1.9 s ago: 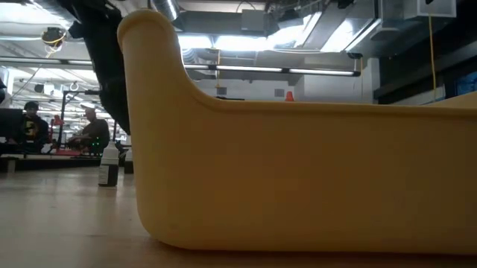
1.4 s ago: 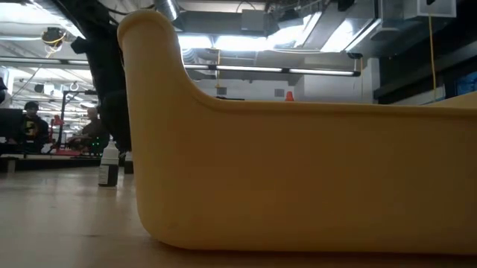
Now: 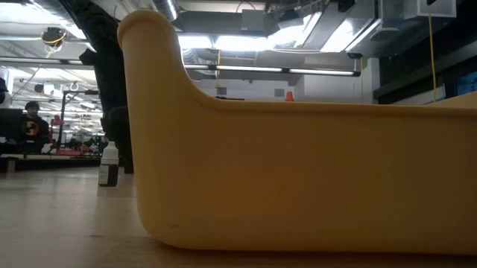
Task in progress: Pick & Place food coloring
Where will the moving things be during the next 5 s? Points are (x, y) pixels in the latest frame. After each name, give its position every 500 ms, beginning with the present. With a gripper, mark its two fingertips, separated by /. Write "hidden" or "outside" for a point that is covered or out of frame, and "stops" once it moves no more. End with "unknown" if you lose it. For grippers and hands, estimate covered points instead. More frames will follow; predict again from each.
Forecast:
white-capped food coloring bottle: (130, 162) hidden hidden hidden hidden hidden hidden (277, 23) (292, 31) (303, 20) (311, 45)
robot's left gripper: (133, 164)/(134, 164) (142, 119)/(144, 117) (171, 38)/(172, 32) outside outside outside outside (284, 45)/(285, 36) (297, 35)/(299, 24) (305, 25)/(307, 13) (317, 49)/(318, 40)

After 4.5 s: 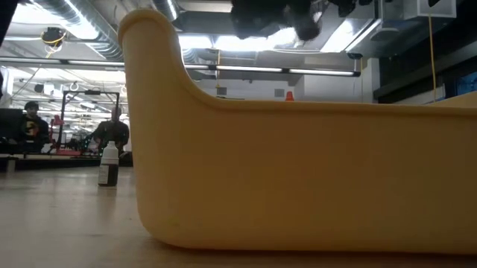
white-capped food coloring bottle: (303, 20) (311, 45) hidden hidden hidden hidden hidden hidden hidden hidden hidden
robot's left gripper: (305, 25)/(307, 13) (317, 49)/(318, 40) (319, 113)/(320, 110) (335, 144)/(337, 144) (339, 161)/(342, 162) (340, 168)/(343, 168) (340, 167)/(343, 168) (334, 112)/(337, 107) (307, 43)/(309, 31) (264, 34)/(261, 27) (179, 27)/(176, 18)
robot's right gripper: outside outside outside outside outside outside outside outside outside outside/(315, 1) outside/(315, 5)

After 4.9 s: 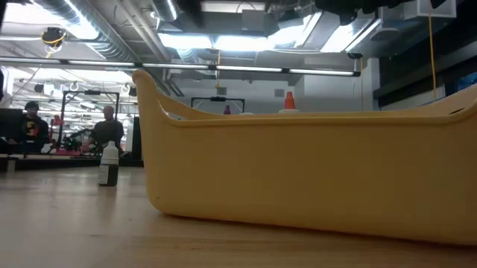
robot's left gripper: (201, 26)/(197, 18) (111, 34)/(103, 25) (21, 59)/outside outside outside outside outside outside outside outside outside

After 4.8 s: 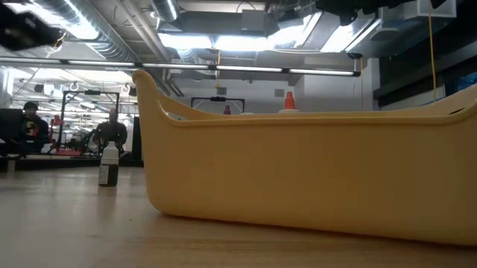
white-capped food coloring bottle: hidden hidden hidden hidden hidden hidden hidden hidden hidden (359, 91) (354, 124)
robot's left gripper: outside (19, 53)/(4, 44) outside outside outside outside outside outside (353, 38)/(358, 25) (376, 96)/(384, 86) (378, 132)/(385, 127)

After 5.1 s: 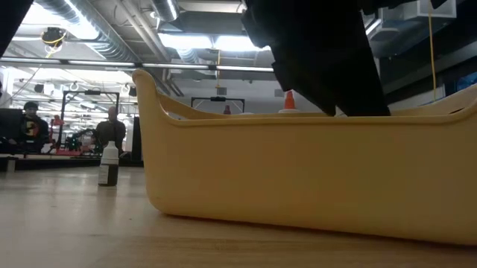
robot's left gripper: (378, 132)/(384, 127) (373, 167)/(378, 167) (371, 183)/(376, 184) (370, 179)/(378, 179) (362, 129)/(370, 121) (332, 25)/(333, 1) (235, 5)/outside (144, 39)/(132, 30) (107, 30)/(97, 23) (105, 25)/(96, 19) (125, 38)/(112, 31)

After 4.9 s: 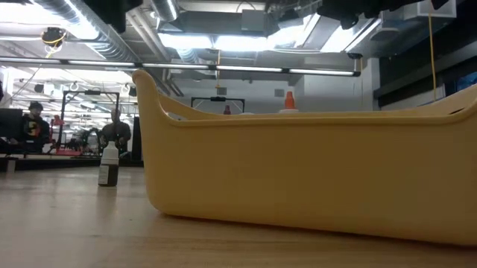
white-capped food coloring bottle: (109, 166) (109, 166) (109, 166) (109, 166) (109, 166) (109, 166) (109, 166) (117, 146) (127, 120) (137, 94) (162, 19)
robot's left gripper: (123, 32)/(112, 24) (143, 70)/(128, 63) (132, 118)/(116, 113) (129, 136)/(112, 132) (131, 146)/(107, 143) (136, 174)/(112, 175) (128, 179)/(105, 180) (120, 179)/(109, 179) (117, 175)/(108, 175) (137, 126)/(127, 124) (169, 28)/(162, 22)

